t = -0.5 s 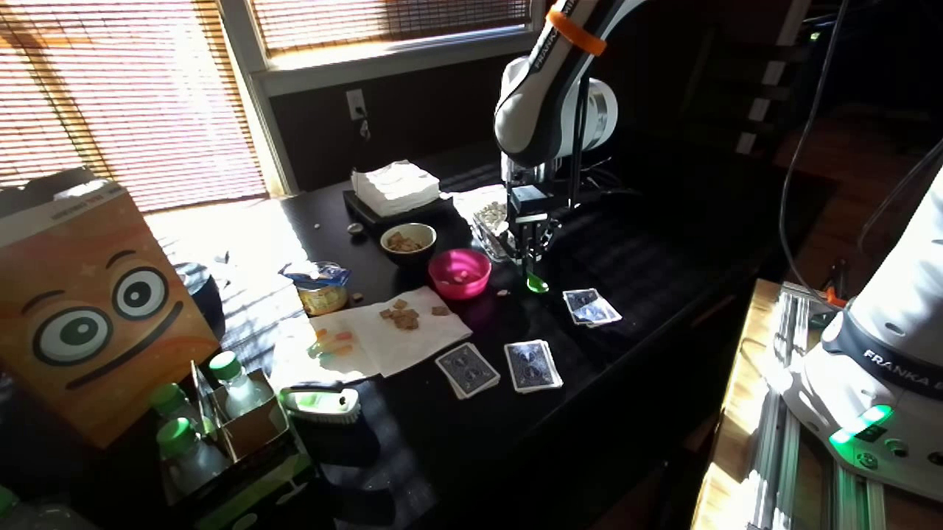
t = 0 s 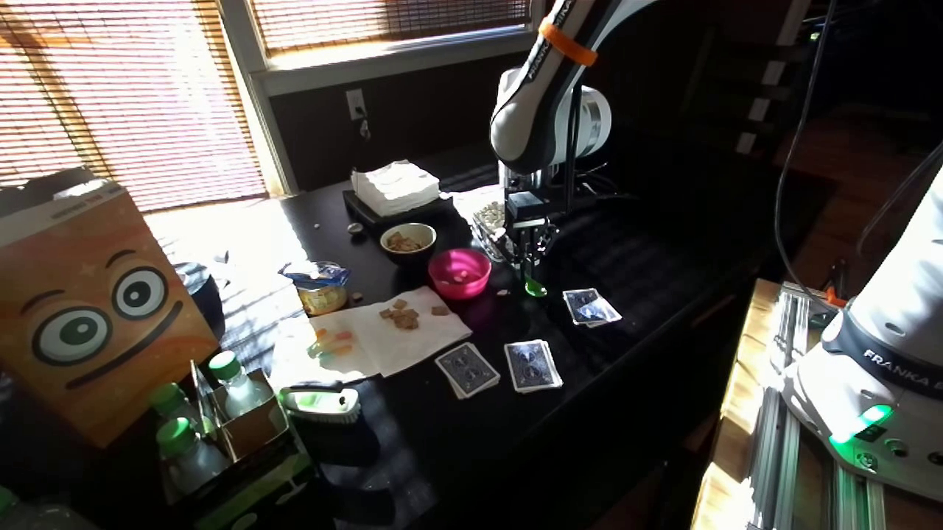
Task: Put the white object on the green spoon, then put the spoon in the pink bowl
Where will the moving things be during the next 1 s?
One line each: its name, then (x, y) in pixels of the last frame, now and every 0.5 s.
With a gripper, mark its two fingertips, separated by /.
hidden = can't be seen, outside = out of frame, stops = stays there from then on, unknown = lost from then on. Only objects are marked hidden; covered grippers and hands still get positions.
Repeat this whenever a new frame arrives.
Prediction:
gripper: (529, 276)/(522, 277) (537, 271)/(509, 277) (544, 254)/(503, 263)

